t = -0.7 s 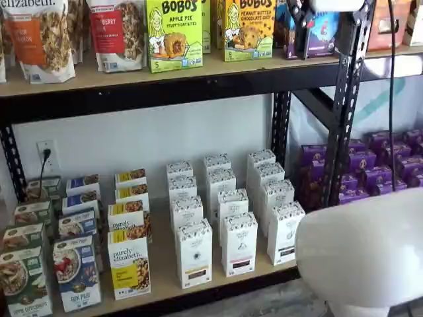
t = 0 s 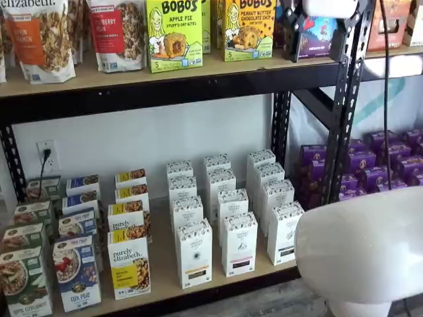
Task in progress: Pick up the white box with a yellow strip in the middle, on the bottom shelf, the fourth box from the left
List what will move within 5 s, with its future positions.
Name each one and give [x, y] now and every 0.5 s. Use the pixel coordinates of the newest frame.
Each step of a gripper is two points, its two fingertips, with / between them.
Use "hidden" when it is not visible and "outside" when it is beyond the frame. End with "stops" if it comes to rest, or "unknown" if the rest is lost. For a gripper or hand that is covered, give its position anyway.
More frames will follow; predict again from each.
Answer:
robot gripper: [293, 62]/[339, 60] [280, 82]/[325, 79] [266, 102]/[311, 97] [250, 129]/[293, 124] [233, 160]/[274, 154] [221, 186]/[257, 179] [210, 206]/[246, 198] [206, 219]/[240, 211] [204, 225]/[236, 218] [197, 229]/[229, 222] [189, 234]/[219, 227]

